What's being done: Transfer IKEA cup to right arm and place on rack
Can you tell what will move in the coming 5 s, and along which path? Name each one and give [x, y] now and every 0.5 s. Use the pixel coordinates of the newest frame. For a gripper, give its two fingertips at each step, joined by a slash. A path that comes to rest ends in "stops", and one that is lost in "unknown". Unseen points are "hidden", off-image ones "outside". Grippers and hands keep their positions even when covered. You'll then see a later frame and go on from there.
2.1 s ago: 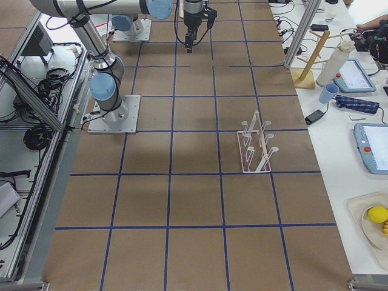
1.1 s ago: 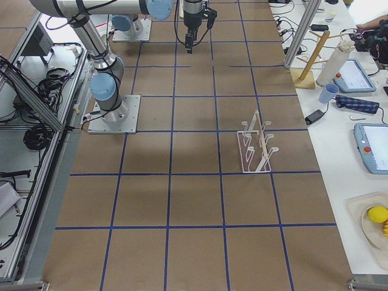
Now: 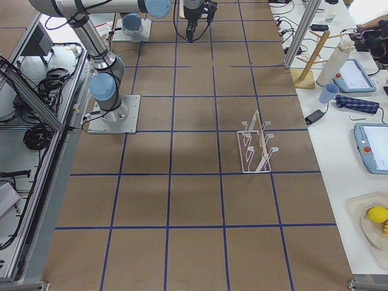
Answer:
robot's left gripper: outside outside outside outside/[190, 4] [193, 2]/[189, 5] [192, 3]/[189, 6] [192, 4]/[188, 7] [190, 6]/[188, 8] [189, 7]/[189, 7] [190, 2]/[190, 2] outside
robot's right gripper: [195, 31]/[190, 45] [199, 1]/[197, 21] outside/[204, 7] outside/[205, 4] outside/[205, 5] outside/[203, 9] outside/[202, 3] stops

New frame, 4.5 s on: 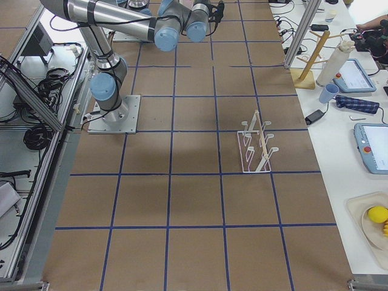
robot's left gripper: [190, 2]/[190, 3] outside [196, 7]/[196, 7] [202, 5]/[202, 4] outside outside stops
robot's right gripper: outside/[204, 1] outside/[204, 1] outside/[204, 1] outside/[205, 2] outside/[208, 6] outside/[208, 6] outside/[206, 1] outside outside outside outside

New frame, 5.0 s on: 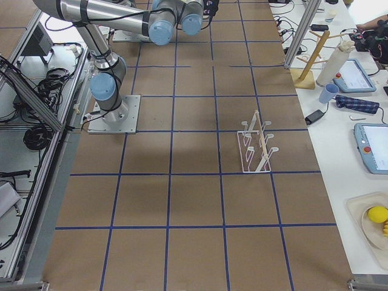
pale pink cup: hidden hidden hidden hidden [206, 52] [213, 68] [222, 88] [232, 108] [235, 113] [238, 118] [241, 123]
robot's left gripper: outside outside outside [200, 7]/outside [203, 6]/[203, 5] outside outside outside outside stops
robot's right gripper: outside outside outside [215, 7]/[211, 21] [208, 37]/[205, 51] [206, 65]/[207, 77] [220, 85]/[222, 95] [232, 99]/[235, 110] [237, 107]/[241, 117] [240, 111]/[244, 122] [240, 115]/[244, 126]

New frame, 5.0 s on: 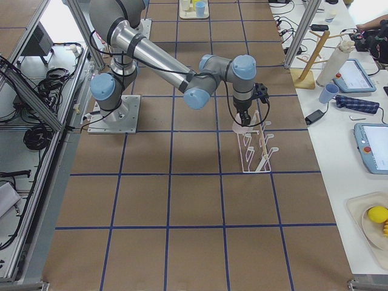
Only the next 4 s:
robot's right gripper: [240, 115]/[244, 126] [240, 119]/[244, 129] [240, 120]/[244, 131] [240, 119]/[245, 132] [240, 116]/[245, 131] [227, 96]/[230, 112] [220, 69]/[218, 84] [214, 49]/[211, 62] [204, 40]/[201, 53]

